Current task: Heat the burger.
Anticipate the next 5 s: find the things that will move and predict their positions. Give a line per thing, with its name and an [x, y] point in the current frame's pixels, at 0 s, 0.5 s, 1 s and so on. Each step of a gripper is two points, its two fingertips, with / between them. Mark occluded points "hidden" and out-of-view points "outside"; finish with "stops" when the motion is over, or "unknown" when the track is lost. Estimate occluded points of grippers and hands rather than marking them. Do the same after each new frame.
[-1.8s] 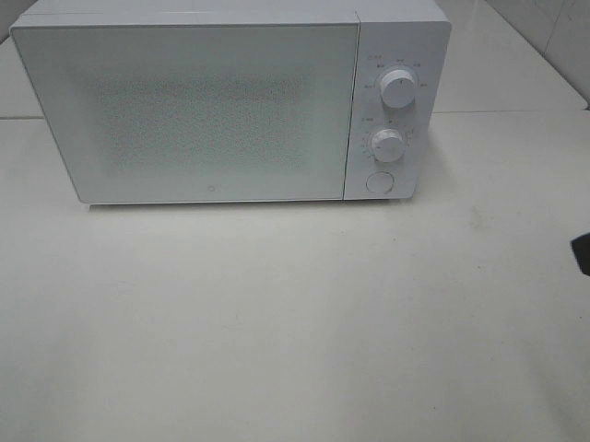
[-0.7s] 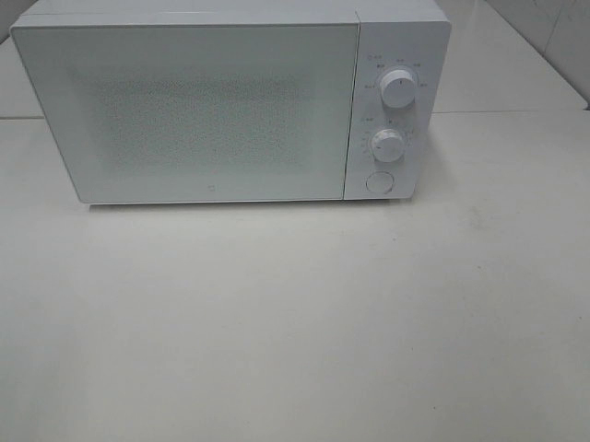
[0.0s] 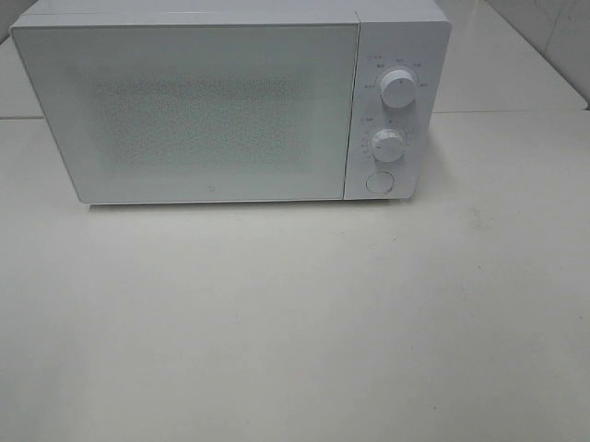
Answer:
black robot gripper: outside outside outside outside outside outside outside [538, 160]/[546, 140] [490, 176]/[499, 158] [485, 186]/[487, 174] [485, 195]/[484, 185]

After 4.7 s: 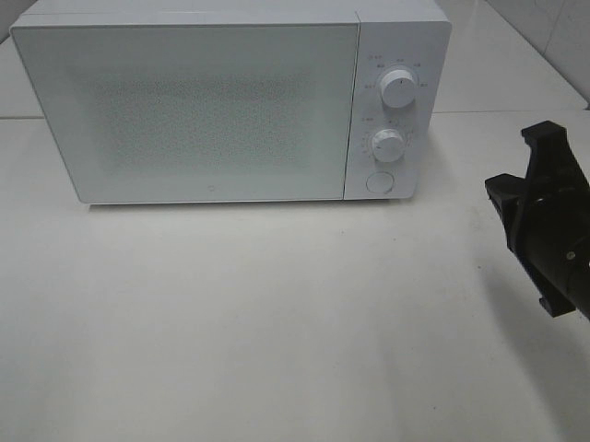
white microwave door: [198, 113] [198, 113] [198, 113] [198, 113] [198, 113] [198, 113] [198, 113] [198, 113] [198, 113] [196, 123] [159, 158]
black robot gripper: [489, 190]/[488, 180] [482, 198]/[482, 188] [436, 202]/[436, 192] [400, 195]/[400, 188] [379, 187]/[379, 181] [381, 182]/[381, 176] [379, 183]/[379, 178] stops

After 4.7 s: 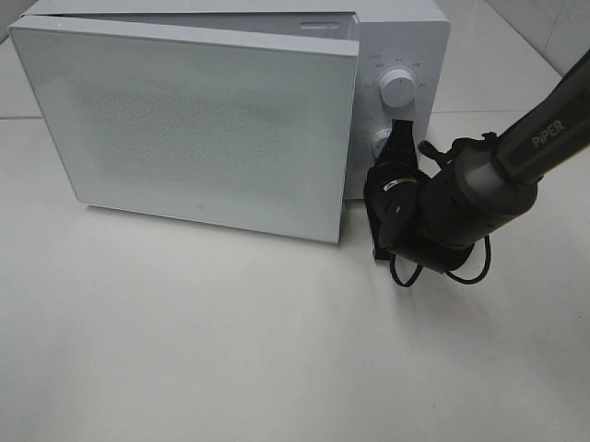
white microwave door: [195, 129] [136, 178] [88, 213] [57, 230] stops
black robot gripper: [376, 180]/[376, 175] [374, 182]/[374, 177] [373, 183]/[373, 178] [372, 187]/[372, 181] [371, 204]/[368, 198] [372, 222]/[369, 215] [377, 242]/[377, 231] [381, 261]/[384, 248] [389, 263]/[394, 248] [403, 236]/[404, 214] [399, 226]/[404, 192]

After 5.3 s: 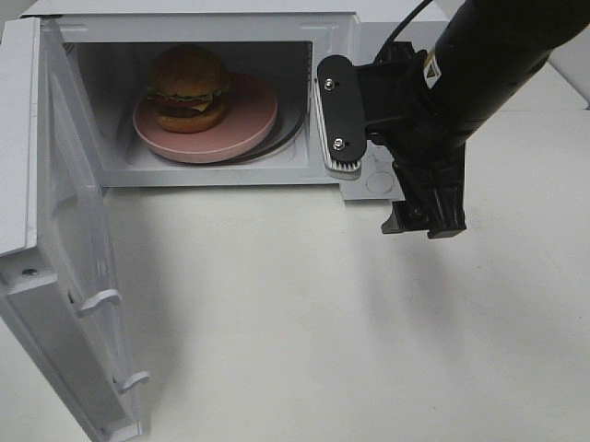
pink plate: [206, 118] [206, 118] [206, 118] [206, 118] [206, 118] [206, 118] [205, 118] [207, 121] [219, 123] [223, 136] [228, 141]
burger: [188, 88] [188, 88] [188, 88] [188, 88] [188, 88] [188, 88] [188, 89] [191, 89] [205, 91] [206, 101] [211, 106]
black robot gripper: [387, 229]/[402, 189] [337, 217]/[350, 176] [295, 203]/[303, 160] [254, 192]/[260, 147] [227, 180]/[233, 138] [226, 179]/[231, 134] [227, 170]/[230, 137] [224, 158]/[225, 148] [229, 161]/[229, 151] [238, 171]/[238, 161] [248, 177]/[247, 166]

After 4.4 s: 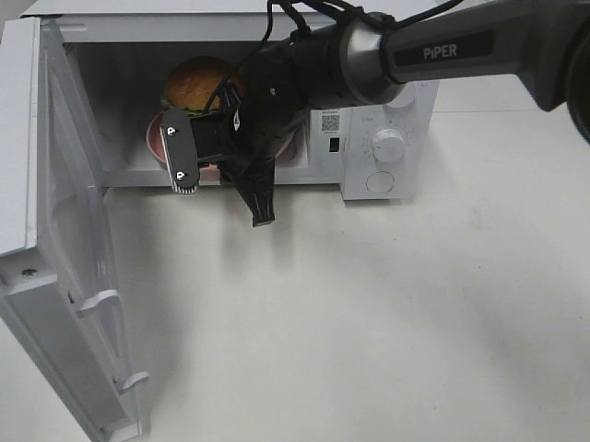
pink plate: [222, 134] [227, 140] [232, 146] [237, 152] [259, 177] [279, 198] [300, 218] [356, 244] [434, 250] [517, 251] [583, 252]
burger: [205, 100] [210, 105] [215, 109] [219, 113] [235, 134] [253, 150] [271, 167] [326, 188] hidden hidden hidden
black robot gripper: [236, 170]/[236, 160] [246, 176]/[245, 165] [256, 181]/[254, 170] [265, 186]/[264, 175] [300, 213]/[298, 200] [332, 234]/[329, 221] [363, 256]/[360, 242] [432, 283]/[430, 268] outside outside outside

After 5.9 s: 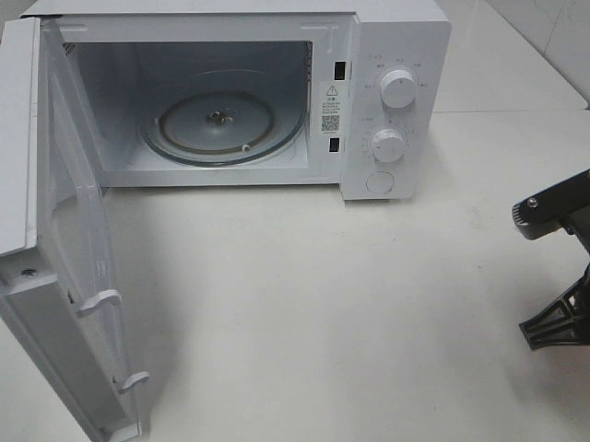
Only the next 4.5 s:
pink plate: hidden hidden [582, 335] [577, 321] [573, 310] stops
black robot gripper: outside outside [574, 339]/[577, 326] [568, 342]/[572, 327] [554, 348]/[571, 324] [549, 355]/[578, 313] outside outside outside outside

